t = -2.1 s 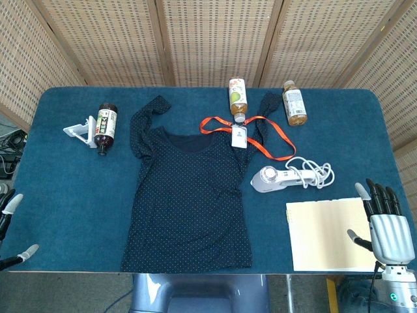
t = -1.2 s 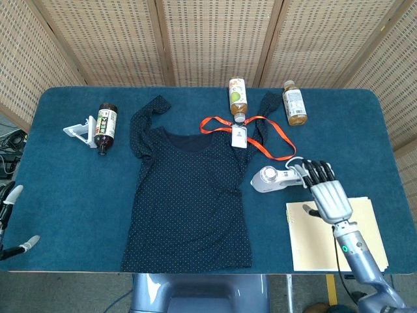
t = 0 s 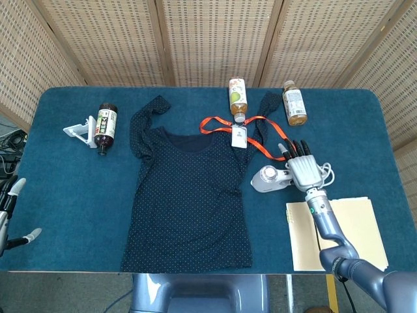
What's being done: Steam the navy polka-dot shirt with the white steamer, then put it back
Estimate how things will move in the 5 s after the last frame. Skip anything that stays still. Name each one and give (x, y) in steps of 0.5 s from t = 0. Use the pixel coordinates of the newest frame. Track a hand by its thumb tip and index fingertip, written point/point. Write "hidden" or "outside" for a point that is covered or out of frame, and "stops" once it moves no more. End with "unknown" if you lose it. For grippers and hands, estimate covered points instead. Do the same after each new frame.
white handheld steamer: (288, 177) (288, 173) (292, 170) (302, 165) (301, 168) (267, 190) (212, 213) (197, 223) (210, 218) (226, 209) (216, 220)
left robot hand: (40, 230)/(25, 179) (40, 229)/(24, 179) (40, 229)/(24, 178) (40, 231)/(24, 180) (40, 236)/(24, 185) (39, 236)/(23, 185) (41, 231)/(27, 180) (43, 229)/(29, 178) (44, 229)/(31, 178) stops
right robot hand: (287, 177)/(280, 145) (287, 175)/(280, 146) (290, 173)/(285, 154) (301, 169)/(298, 147) (297, 175)/(302, 149) (263, 195)/(261, 169) (209, 218)/(200, 196) (197, 231)/(185, 212) (210, 225)/(199, 207) (226, 218)/(216, 199) (216, 229)/(205, 210)

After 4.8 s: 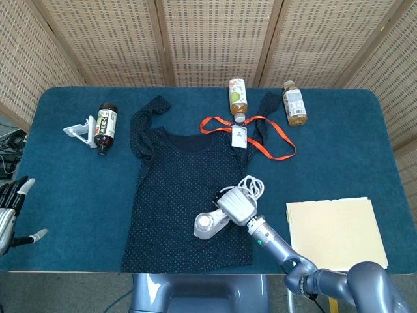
white handheld steamer: (225, 211) (203, 235) (221, 225) (241, 213) (229, 227) (222, 239) (246, 211) (232, 210) (220, 214) (207, 228) (222, 215)
right robot hand: (224, 219)/(214, 200) (203, 243)/(190, 226) (221, 233)/(210, 216) (241, 222)/(231, 204) (228, 236)/(216, 219) (220, 248)/(207, 231) (246, 219)/(235, 201) (231, 218)/(221, 200) (216, 223)/(207, 205) (203, 238)/(192, 219) (218, 224)/(209, 205)

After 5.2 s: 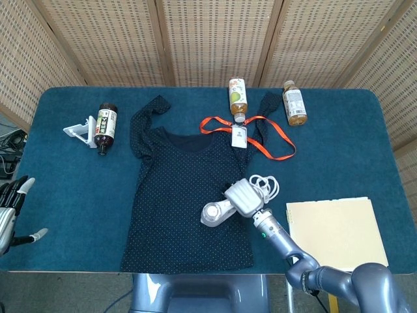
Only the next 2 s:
white handheld steamer: (235, 203) (265, 169) (299, 159) (294, 168) (293, 169)
right robot hand: (232, 211)/(224, 192) (263, 176)/(260, 155) (296, 165)/(293, 145) (290, 172)/(286, 152) (287, 179)/(280, 143)

